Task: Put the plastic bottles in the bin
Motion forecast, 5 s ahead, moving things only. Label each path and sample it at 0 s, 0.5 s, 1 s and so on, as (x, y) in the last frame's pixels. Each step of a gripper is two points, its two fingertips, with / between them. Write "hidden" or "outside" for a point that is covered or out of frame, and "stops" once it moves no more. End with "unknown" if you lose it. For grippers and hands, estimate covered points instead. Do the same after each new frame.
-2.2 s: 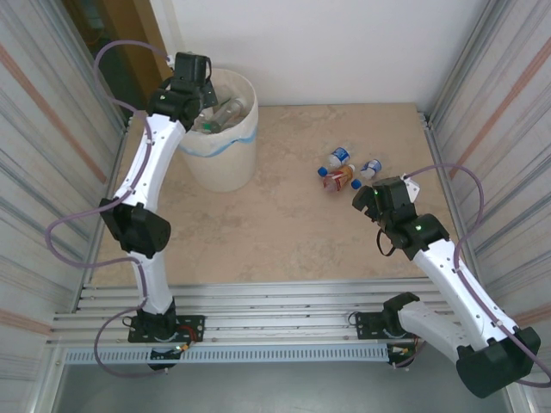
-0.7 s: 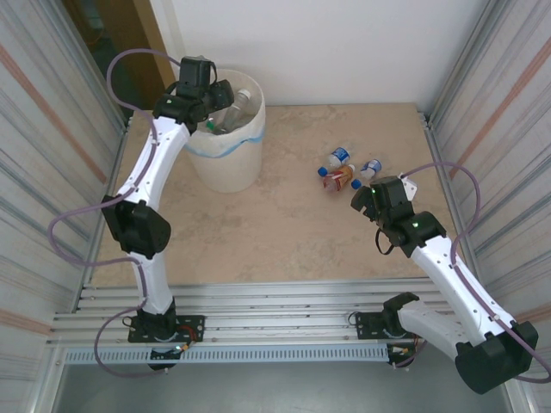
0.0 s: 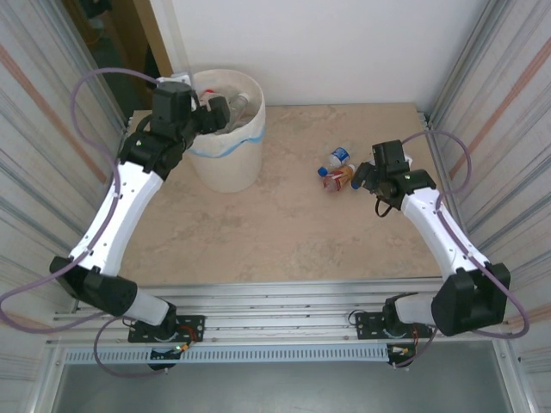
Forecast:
clear water bottle with blue cap: (369, 171) (369, 171) (369, 171) (374, 166) (378, 161) (370, 144) (315, 126) (282, 118) (275, 107) (255, 73) (241, 74)
robot's left gripper: (188, 112)/(220, 105) (184, 142)/(217, 133) (183, 147)/(215, 137) (182, 147)/(214, 138) (183, 147)/(216, 138) (195, 142)/(226, 134) (236, 125)/(262, 121) (269, 120)/(284, 120) (273, 110)/(280, 110) (239, 65)/(249, 64) (232, 76)/(241, 74)
robot's right gripper: (363, 178)/(391, 193) (364, 179)/(390, 194) (361, 170)/(384, 184) (363, 170)/(378, 180) (370, 175)/(377, 178) (374, 149)/(380, 152) (308, 138)/(313, 137) (280, 130)/(283, 128) (274, 131)/(284, 125) (305, 139)/(332, 134) (318, 157)/(348, 155)

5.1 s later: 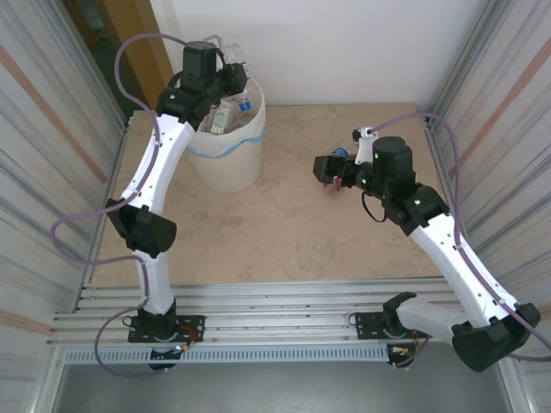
clear water bottle with blue cap: (238, 75) (236, 80) (238, 90) stops
bottle with red and gold label: (338, 178) (338, 178) (338, 178) (338, 178) (338, 178) (338, 178) (338, 178) (341, 179) (345, 178) (347, 170) (348, 162)
robot's left gripper: (230, 76)/(239, 73) (226, 84)/(238, 78) (216, 83)/(233, 73) (198, 91)/(216, 82) (212, 103)/(218, 100) (220, 110)/(227, 107) (210, 101)/(229, 94) (209, 117)/(236, 107) (209, 116)/(236, 106) (207, 119)/(234, 109) (225, 127)/(252, 119)
robot's right gripper: (318, 159)/(348, 157) (318, 162)/(347, 161) (318, 161)/(347, 161) (316, 162)/(344, 162) (315, 162)/(344, 162) (334, 163)/(363, 173) (330, 166)/(356, 178) (331, 169)/(356, 182) (336, 184)/(354, 194) (343, 191)/(358, 199) (346, 180)/(364, 186)

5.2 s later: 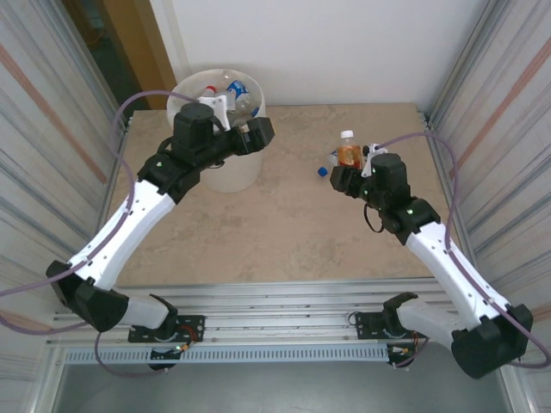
bottle with red and gold label: (349, 159) (325, 147) (306, 141) (278, 126) (251, 111) (224, 96) (222, 99) stops
robot's left gripper: (245, 131)/(271, 125) (292, 139)/(316, 141) (303, 140)/(318, 140) (293, 133)/(302, 132) (219, 73)/(228, 68) (217, 93)/(226, 87) (208, 99)/(227, 85) (199, 96)/(222, 81) (208, 100)/(240, 91) (210, 147)/(242, 144) (205, 163)/(235, 159)
robot's right gripper: (337, 171)/(356, 173) (312, 160)/(330, 156) (293, 155)/(311, 149) (289, 160)/(317, 149) (317, 162)/(350, 159) (332, 164)/(365, 168) (336, 164)/(368, 168) (339, 163)/(370, 169) (337, 160)/(365, 170) (325, 161)/(351, 170) (318, 158)/(343, 168)

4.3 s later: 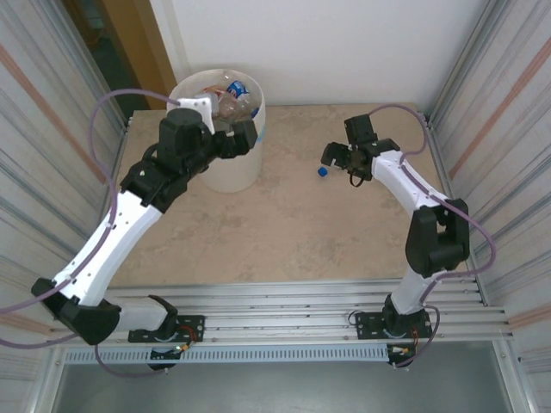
Pepsi bottle with blue label: (337, 159) (337, 159) (331, 156) (331, 157) (331, 159) (314, 150) (288, 140) (277, 147) (254, 139) (206, 107) (195, 103)
robot's left gripper: (217, 128)/(250, 125) (206, 160)/(237, 156) (202, 167)/(232, 162) (201, 169)/(231, 163) (200, 169)/(229, 161) (217, 168)/(245, 161) (256, 152)/(281, 152) (269, 148)/(288, 148) (266, 140)/(277, 140) (196, 97)/(207, 90) (190, 98)/(200, 89)
robot's right gripper: (330, 159)/(357, 169) (323, 163)/(348, 173) (317, 154)/(340, 165) (318, 159)/(338, 166) (323, 170)/(337, 174) (304, 155)/(318, 154) (278, 158)/(291, 150) (266, 169)/(278, 159) (263, 171)/(283, 154) (280, 167)/(310, 147) (293, 170)/(324, 153)

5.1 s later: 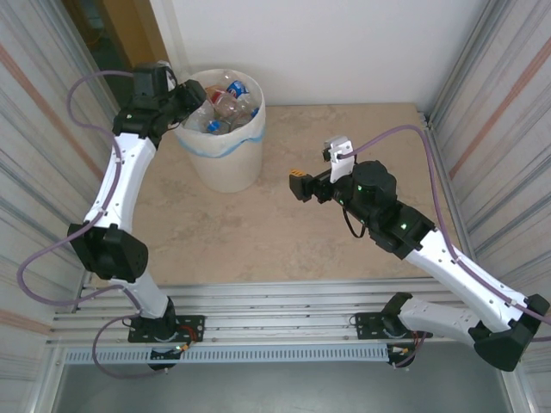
bottle with red and gold label: (220, 101) (224, 98) (227, 96) (230, 95) stops
Pepsi bottle with blue label: (195, 104) (194, 94) (199, 96) (204, 97) (205, 102) stops
robot's left gripper: (189, 100)/(200, 92) (184, 106)/(202, 90) (185, 100)/(198, 90) (200, 107)/(211, 99) (202, 111)/(214, 103) (201, 125)/(224, 116) (180, 197)/(214, 197) (142, 209)/(176, 201) (152, 204)/(184, 202) (164, 200)/(194, 201) (171, 187)/(199, 191)
robot's right gripper: (294, 169)/(326, 153) (295, 170)/(327, 154) (294, 170)/(326, 154) (295, 169)/(327, 153) (297, 170)/(329, 156) (322, 161)/(359, 153) (374, 173)/(413, 177) (395, 199)/(429, 208) (391, 200)/(421, 210) (383, 192)/(412, 201) (379, 192)/(407, 199)

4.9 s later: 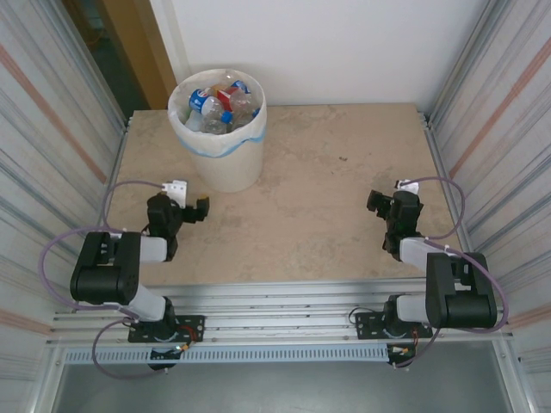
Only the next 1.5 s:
robot's right gripper: (379, 192)/(407, 200) (373, 189)/(402, 194) (370, 193)/(398, 196) (368, 190)/(396, 192)

